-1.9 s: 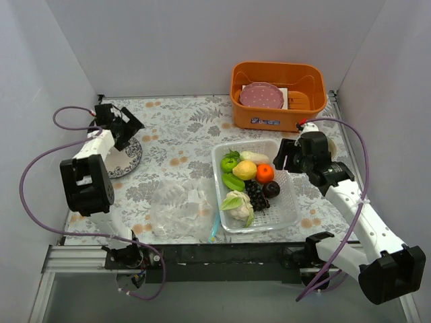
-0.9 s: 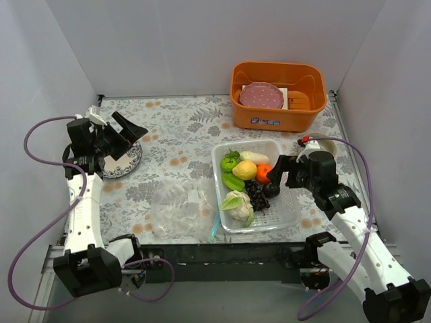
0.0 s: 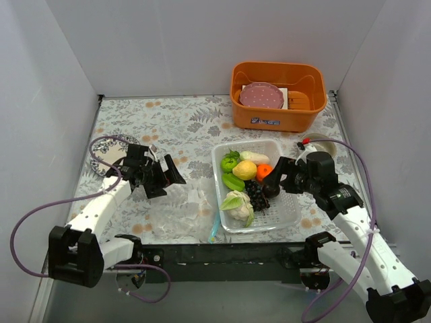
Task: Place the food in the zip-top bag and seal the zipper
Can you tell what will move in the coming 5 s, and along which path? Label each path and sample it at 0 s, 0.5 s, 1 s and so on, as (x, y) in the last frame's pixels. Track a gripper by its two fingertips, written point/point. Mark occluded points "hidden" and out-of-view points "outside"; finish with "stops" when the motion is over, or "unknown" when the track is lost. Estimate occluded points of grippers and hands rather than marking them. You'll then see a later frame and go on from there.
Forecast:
clear zip-top bag with blue zipper: (184, 209) (169, 202) (166, 201) (166, 201) (166, 201) (166, 201) (166, 200) (170, 197) (168, 194) stops
robot's left gripper: (166, 193)/(185, 182) (150, 191)/(168, 177) (147, 161)/(166, 148) (156, 163)/(176, 153) (171, 184)/(194, 180) (179, 197)/(200, 195) (191, 198)/(195, 198) (195, 192)/(197, 192) (190, 188)/(191, 188) (188, 185)/(189, 185) (189, 184)/(190, 183)
robot's right gripper: (263, 180)/(279, 182) (237, 193)/(254, 192) (242, 172)/(263, 171) (249, 181)/(270, 181) (249, 176)/(271, 176) (251, 184)/(270, 185) (252, 188)/(268, 189) (241, 201)/(259, 199) (240, 211)/(256, 202) (237, 213)/(248, 204) (234, 209)/(240, 204)

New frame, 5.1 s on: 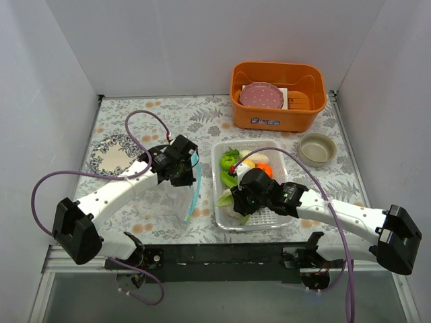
clear zip-top bag with blue zipper: (168, 190) (169, 190) (171, 188) (177, 183) (177, 183) (178, 185) (179, 187) (180, 187) (179, 187) (178, 188) (177, 193)
white cauliflower with green leaves: (234, 205) (235, 201) (230, 188) (215, 172) (210, 170) (214, 175) (214, 179) (209, 181) (207, 182) (205, 184) (201, 191)
robot's left gripper: (189, 183)/(190, 183) (190, 183)/(191, 182) (189, 181)/(191, 181) (194, 175)/(195, 175) (196, 175)/(197, 175) (196, 176)/(197, 175) (196, 174)/(197, 173) (199, 174)/(200, 174) (199, 172)/(200, 171) (201, 171)/(202, 171) (198, 178)/(199, 178)
robot's right gripper: (235, 208)/(239, 204) (238, 203)/(238, 203) (235, 190)/(235, 190) (221, 175)/(221, 175) (216, 174)/(216, 174) (218, 177)/(218, 177) (222, 183)/(222, 183) (213, 185)/(213, 185) (212, 181)/(212, 181) (209, 180)/(209, 180) (202, 189)/(208, 187)

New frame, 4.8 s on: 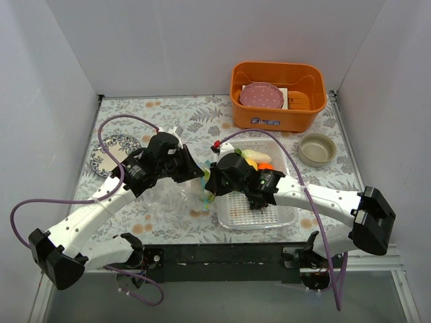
clear zip-top bag with blue zipper: (178, 188) (176, 200) (175, 202) (173, 202) (169, 202) (166, 201) (165, 200) (165, 199) (166, 191) (170, 175) (176, 158)
white cauliflower with green leaves: (204, 184) (197, 199) (193, 202) (188, 203) (184, 202) (181, 201) (179, 200) (178, 199) (178, 191) (176, 176) (175, 166)
robot's left gripper: (203, 173)/(204, 173) (190, 187)/(191, 187) (182, 192)/(183, 192) (184, 184)/(185, 184) (174, 189)/(175, 189) (164, 187)/(165, 187) (161, 186)/(162, 185) (162, 187)/(163, 186) (161, 186)/(162, 186) (150, 152)/(152, 151) (162, 155)/(163, 154)
robot's right gripper: (207, 186)/(207, 186) (198, 194)/(206, 190) (207, 194)/(208, 194) (192, 201)/(192, 201) (189, 199)/(199, 194) (191, 194)/(201, 190) (193, 194)/(201, 190) (192, 191)/(199, 188) (196, 193)/(196, 193) (194, 167)/(194, 167) (192, 146)/(192, 146)

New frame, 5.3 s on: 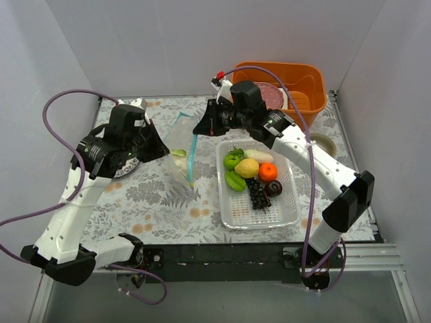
clear zip-top bag with blue zipper: (180, 149) (172, 185) (177, 187) (185, 185) stops
white cauliflower with green leaves: (177, 164) (163, 200) (169, 201) (177, 197) stops
bunch of dark grapes: (259, 194) (259, 194) (259, 194) (259, 194) (259, 194) (259, 194) (258, 196) (253, 194) (254, 184) (247, 178) (229, 175)
robot's left gripper: (167, 151)/(168, 150) (166, 152)/(167, 151) (177, 168)/(178, 168) (185, 170)/(186, 169) stops
robot's right gripper: (193, 131)/(193, 131) (197, 171)/(197, 171) (207, 173)/(207, 173) (222, 170)/(236, 167) (250, 198)/(266, 194) (249, 197)/(265, 192) (250, 200)/(261, 196) (252, 198)/(255, 197) (254, 186)/(256, 186) (250, 178)/(253, 178) (229, 175)/(231, 174)

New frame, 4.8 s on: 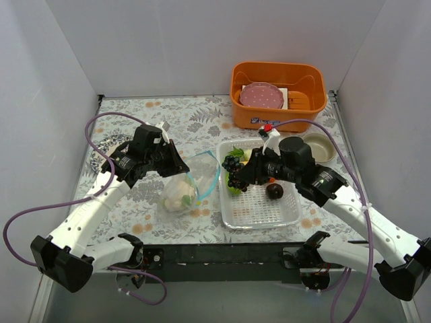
clear zip-top bag with blue zipper: (187, 184) (187, 184) (187, 186) (190, 186) (192, 185) (191, 184) (189, 182) (168, 163) (150, 177) (172, 192) (175, 192)
white cauliflower with green leaves: (178, 196) (178, 196) (178, 196) (181, 195) (182, 194) (181, 193) (180, 192) (164, 182) (137, 194) (161, 207) (162, 207)
bunch of dark grapes: (235, 174) (216, 177) (206, 175) (201, 175) (200, 179) (199, 181) (199, 181) (179, 167) (153, 180) (177, 193) (178, 194)
robot's left gripper: (187, 169)/(188, 169) (190, 169)/(191, 168) (194, 171)/(195, 171) (194, 167)/(195, 166) (192, 163)/(193, 163) (192, 163)/(193, 163) (188, 162)/(189, 161) (147, 139)/(148, 139) (160, 165)/(161, 164) (173, 174)/(175, 173) (182, 172)/(183, 172)
robot's right gripper: (236, 174)/(238, 173) (216, 179)/(218, 178) (201, 170)/(202, 169) (192, 173)/(196, 171) (198, 166)/(211, 161) (220, 182)/(235, 179) (215, 183)/(215, 183) (163, 155)/(163, 155) (186, 181)/(186, 181) (204, 169)/(221, 164) (241, 184)/(259, 182)

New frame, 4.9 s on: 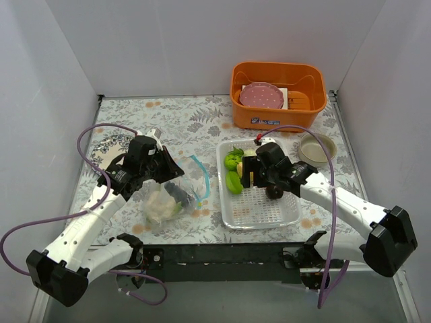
green starfruit: (234, 182) (233, 180) (232, 179) (239, 185) (238, 184) (223, 179) (203, 184) (191, 188) stops
robot's right gripper: (241, 182)/(259, 179) (230, 185)/(246, 183) (232, 186)/(237, 185) (238, 192)/(244, 192) (236, 192)/(241, 192) (220, 188)/(224, 188) (194, 186)/(198, 185) (195, 191)/(206, 187) (227, 181)/(246, 178) (242, 176)/(263, 173) (237, 175)/(257, 169)

